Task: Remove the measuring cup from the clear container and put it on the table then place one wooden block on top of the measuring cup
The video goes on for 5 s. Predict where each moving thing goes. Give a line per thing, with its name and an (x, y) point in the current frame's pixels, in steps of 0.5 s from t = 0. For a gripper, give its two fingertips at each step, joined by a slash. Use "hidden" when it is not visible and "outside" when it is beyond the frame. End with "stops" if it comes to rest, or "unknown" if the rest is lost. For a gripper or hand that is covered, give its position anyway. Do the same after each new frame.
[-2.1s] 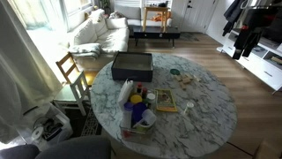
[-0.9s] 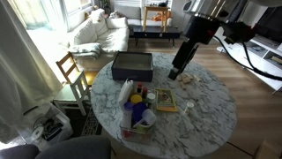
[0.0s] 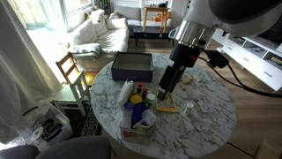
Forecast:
translucent measuring cup: (147, 118) (147, 118) (147, 118) (147, 118) (147, 120) (149, 111) (167, 111) (187, 115) (188, 118) (187, 133) (190, 129)
large round purple lid: (140, 112) (140, 112) (140, 112) (140, 112) (140, 113) (143, 117) stops
gripper: (170, 90)/(161, 98) (161, 105)/(152, 114) (157, 110)/(147, 119) (155, 113)/(146, 121) (152, 116)/(147, 121) (153, 109)/(148, 113) (181, 101)/(179, 107) (192, 106)/(192, 113) (192, 110)/(192, 118) (190, 128)/(191, 137) (195, 123)/(195, 131)

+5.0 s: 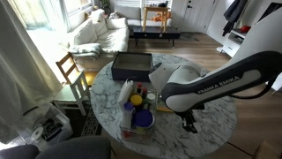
gripper: (195, 123)/(195, 131) (193, 123)/(193, 131) (193, 121)/(193, 129) (188, 115)/(188, 128) (193, 100)/(192, 114) (196, 96)/(195, 110) (196, 90)/(189, 99) (190, 90)/(180, 94) (189, 89)/(179, 93) (189, 87)/(178, 88) (184, 86)/(179, 86)

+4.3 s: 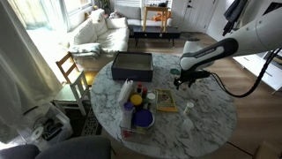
wooden block: (183, 86) (183, 86) (183, 86) (183, 86) (183, 86) (183, 87) (182, 88) (183, 98) (186, 110) (188, 116) (189, 119)
gripper: (189, 87)/(178, 90) (186, 87)/(178, 87) (184, 86)/(180, 85) (182, 83)/(179, 84) (183, 88)/(181, 90) (183, 92)/(182, 95) (182, 89)/(181, 92) (182, 95)/(183, 99) (188, 111)/(190, 115) (190, 116)/(192, 120) (188, 118)/(190, 122)

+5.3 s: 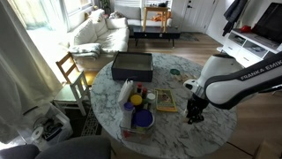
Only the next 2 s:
gripper: (188, 119)/(190, 123) (188, 120)/(190, 124) (187, 115)/(191, 125) (187, 100)/(193, 113) (198, 84)/(203, 95)

